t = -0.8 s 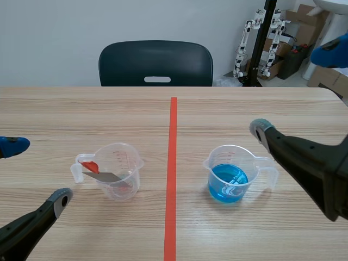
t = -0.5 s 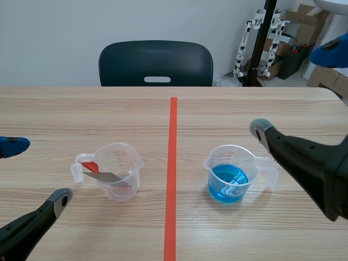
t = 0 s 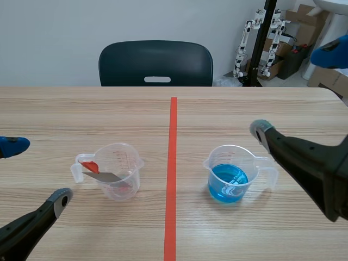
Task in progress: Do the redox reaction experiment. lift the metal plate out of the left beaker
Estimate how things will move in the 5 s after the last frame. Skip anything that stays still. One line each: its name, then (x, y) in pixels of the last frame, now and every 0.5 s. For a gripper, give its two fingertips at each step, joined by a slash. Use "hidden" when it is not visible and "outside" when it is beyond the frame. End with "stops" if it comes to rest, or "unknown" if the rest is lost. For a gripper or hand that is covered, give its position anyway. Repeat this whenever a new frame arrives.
robot's left gripper: (25, 148)/(63, 189) (24, 148)/(62, 189) (23, 154)/(61, 196) (15, 183)/(53, 224) outside outside outside outside outside stops
robot's right gripper: (266, 124)/(323, 60) (266, 127)/(324, 64) (271, 130)/(326, 67) (250, 134)/(288, 70) (218, 164)/(243, 103) (190, 177)/(208, 117) (148, 192)/(160, 131) (122, 197)/(133, 142) (102, 197)/(109, 151) (101, 182)/(104, 164) (98, 171)/(98, 170)

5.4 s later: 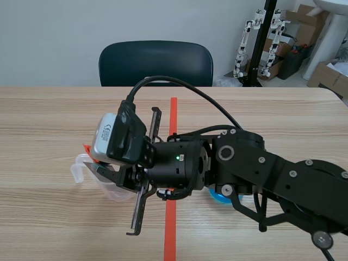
metal plate with red tab: (105, 171) (106, 147) (100, 121) (84, 91) (78, 55) (76, 55) (74, 58) stops
robot's right gripper: (100, 161)/(100, 160) (116, 127)/(116, 125) (95, 95)/(96, 94) (84, 51)/(85, 50) (65, 1)/(67, 0) (70, 7)/(71, 6) (66, 6)/(68, 5) stops

